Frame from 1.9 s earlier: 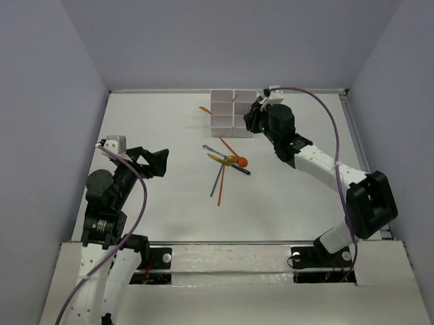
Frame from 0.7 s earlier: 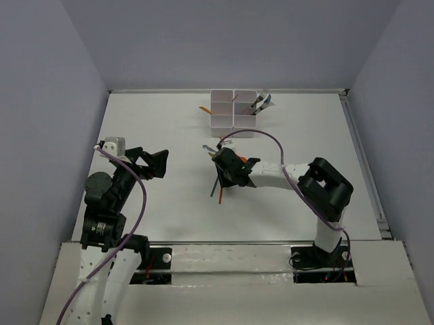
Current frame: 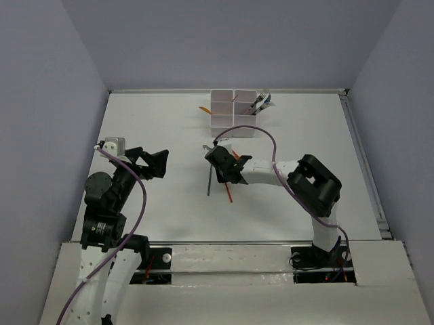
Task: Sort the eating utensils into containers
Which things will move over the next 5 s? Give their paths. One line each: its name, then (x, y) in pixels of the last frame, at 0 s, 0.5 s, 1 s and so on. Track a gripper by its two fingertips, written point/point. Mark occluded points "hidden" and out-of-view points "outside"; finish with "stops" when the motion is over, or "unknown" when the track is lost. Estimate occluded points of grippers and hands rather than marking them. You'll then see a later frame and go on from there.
orange chopstick: (224, 179) (232, 172) (235, 97) (224, 74) (227, 75) (229, 91) (230, 98) stops
teal chopstick: (210, 175) (210, 175) (210, 175) (210, 175) (210, 175) (210, 175) (210, 175) (210, 175) (212, 174) (219, 172) (227, 142)
right gripper: (221, 180)/(227, 181) (229, 173)/(234, 173) (234, 99)/(237, 99) (223, 76)/(226, 76) (226, 76)/(229, 76) (223, 80)/(229, 78) (219, 76)/(230, 72) (209, 149)/(217, 149) (209, 171)/(215, 171) (215, 171)/(221, 171) (224, 142)/(229, 142)

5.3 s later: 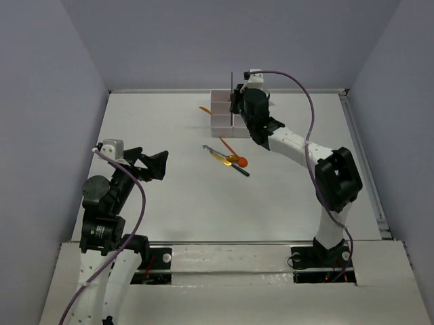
teal chopstick: (232, 99) (218, 77) (222, 77) (218, 96) (213, 95) stops
gold knife with dark handle: (229, 164) (229, 164) (229, 164) (229, 164) (229, 164) (229, 164) (229, 164) (227, 166) (217, 156) (210, 117) (215, 83)
right gripper: (231, 99)/(234, 99) (217, 79)/(221, 79) (221, 79)/(224, 79) (217, 91)/(222, 89) (228, 118)/(235, 118) (241, 154)/(247, 158) (232, 165)/(237, 168) (228, 169)/(233, 170) (220, 161)/(224, 160) (214, 127)/(218, 126) (216, 94)/(220, 93)

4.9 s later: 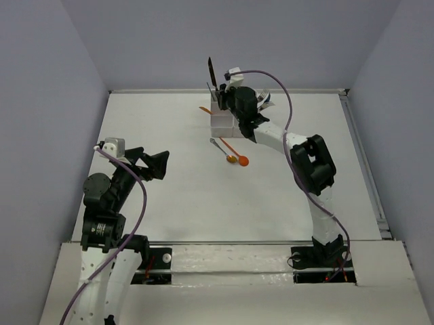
gold knife with dark handle: (215, 83) (217, 83) (218, 88) (218, 98) (212, 111) stops
right gripper: (216, 94)/(220, 93) (216, 94)/(220, 93) (218, 99)/(222, 98) (219, 106)/(223, 104) (225, 110)/(232, 108) (233, 124)/(239, 125) (222, 147)/(228, 150) (212, 148)/(218, 150) (200, 157)/(207, 160) (202, 186)/(208, 190) (214, 186)/(220, 188)

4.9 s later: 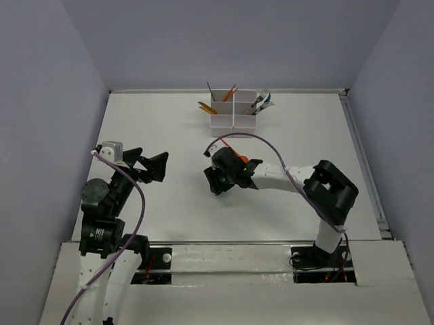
iridescent metal spoon: hidden (225, 167) (226, 167) (232, 170) (231, 124) (222, 100) (219, 101) (221, 106) (216, 113) (213, 116) (213, 116)
right gripper: (212, 191)/(218, 194) (218, 171)/(224, 170) (222, 166)/(227, 166) (230, 170)/(234, 169) (230, 125)/(233, 125) (221, 102)/(224, 102) (218, 104)/(222, 104) (219, 111)/(223, 110) (219, 111)/(226, 109) (220, 123)/(231, 117) (224, 160)/(235, 158)

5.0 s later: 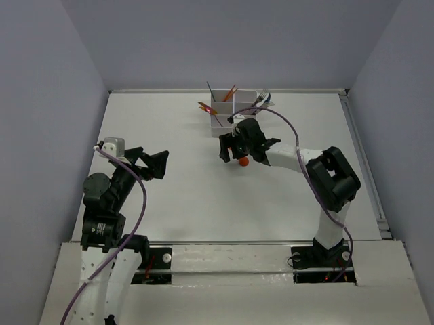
orange plastic spoon: (235, 152) (235, 152) (232, 154) (225, 171) (230, 180) (230, 180) (230, 178) (227, 170) (229, 149) (231, 128) (225, 102)
right gripper: (224, 160)/(235, 158) (223, 158)/(232, 156) (216, 157)/(224, 154) (214, 179)/(222, 179) (222, 185)/(230, 190) (232, 194)/(243, 192) (223, 180)/(231, 180) (225, 170)/(230, 170) (227, 148)/(231, 148) (229, 125)/(233, 125) (223, 103)/(227, 103)

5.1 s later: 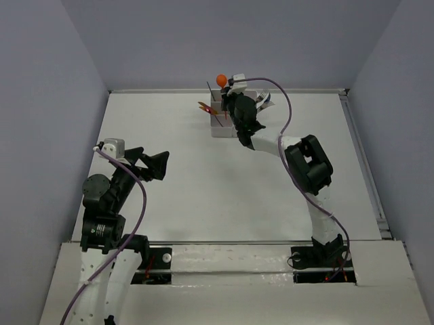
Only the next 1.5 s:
orange plastic spoon: (224, 97) (221, 105) (218, 114) (218, 114)
right gripper: (222, 99)/(226, 99) (220, 107)/(224, 106) (214, 106)/(228, 106) (251, 114)/(274, 109)

